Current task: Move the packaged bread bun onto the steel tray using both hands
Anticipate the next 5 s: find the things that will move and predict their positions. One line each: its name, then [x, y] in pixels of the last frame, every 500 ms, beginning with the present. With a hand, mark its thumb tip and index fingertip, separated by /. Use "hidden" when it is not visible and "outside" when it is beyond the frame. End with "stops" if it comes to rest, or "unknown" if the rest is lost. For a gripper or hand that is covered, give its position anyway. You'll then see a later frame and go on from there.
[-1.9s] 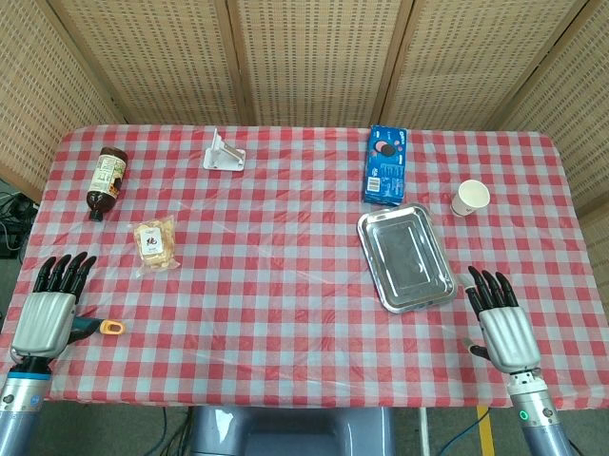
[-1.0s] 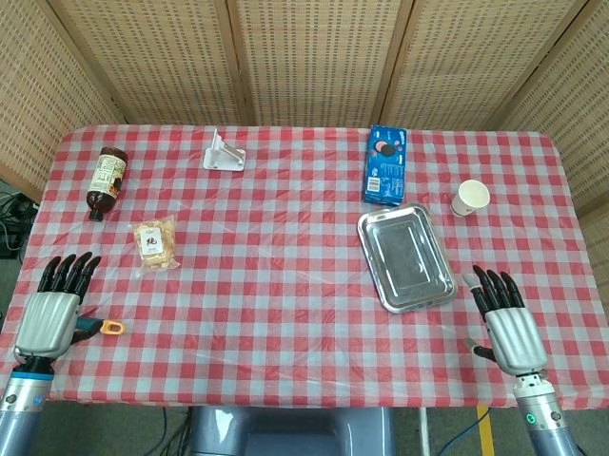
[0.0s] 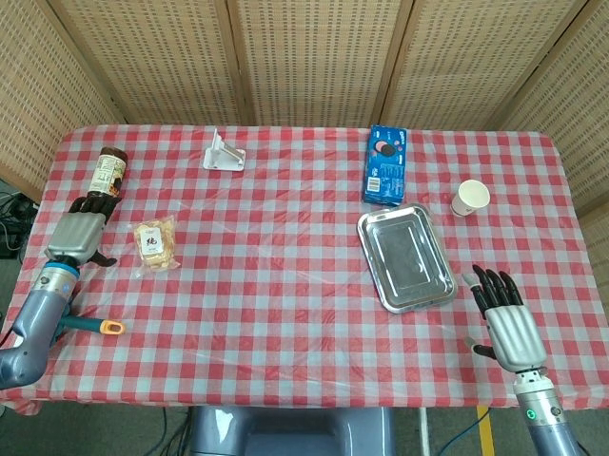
packaged bread bun: [155, 245] [155, 245] [157, 244] [163, 240] [175, 228] [223, 224] [274, 235] [295, 244] stops
left robot hand: [116, 260]/[120, 199] [130, 267]/[138, 209] [144, 267]/[153, 216] [151, 256]/[160, 216] [161, 240]/[169, 204] [209, 234]/[219, 201] [261, 241]/[273, 210] [284, 254]/[304, 209] [267, 247]/[286, 194] [162, 258]/[170, 197] [117, 300]/[116, 237]
right robot hand: [466, 338]/[463, 276] [468, 334]/[468, 270] [468, 333]/[470, 268] [468, 334]/[468, 270] [469, 334]/[470, 269] [473, 332]/[477, 266] [481, 329]/[486, 261] [487, 327]/[494, 260] [488, 331]/[494, 262] [479, 333]/[484, 268] [465, 321]/[468, 254]

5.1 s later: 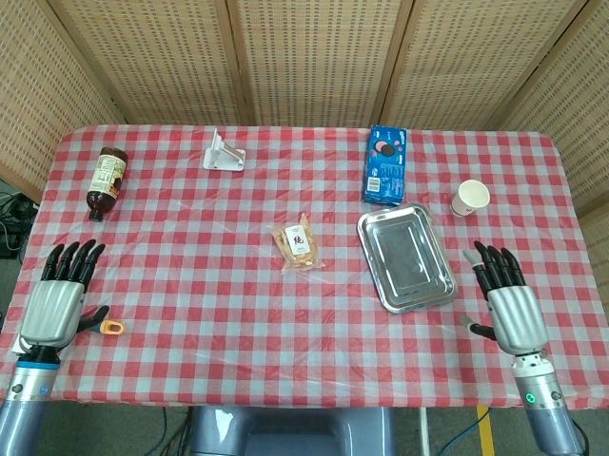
packaged bread bun: [298, 245] [298, 245] [298, 245] [298, 245] [293, 248] [290, 256] [307, 241] [383, 244] [394, 253] [399, 253] [403, 253]
left robot hand: [108, 308]/[105, 245] [91, 299]/[82, 235] [87, 294]/[76, 230] [90, 294]/[78, 230] [92, 292]/[80, 228] [93, 292]/[81, 228] [94, 292]/[82, 228] [102, 296]/[92, 233] stops
right robot hand: [462, 318]/[464, 252] [366, 299]/[346, 240] [328, 278]/[306, 223] [319, 269]/[296, 217] [308, 270]/[285, 223] [302, 271]/[280, 229] [320, 256]/[298, 212] [395, 262]/[378, 217] [403, 271]/[389, 226] [412, 270]/[400, 215] [434, 273]/[429, 211]

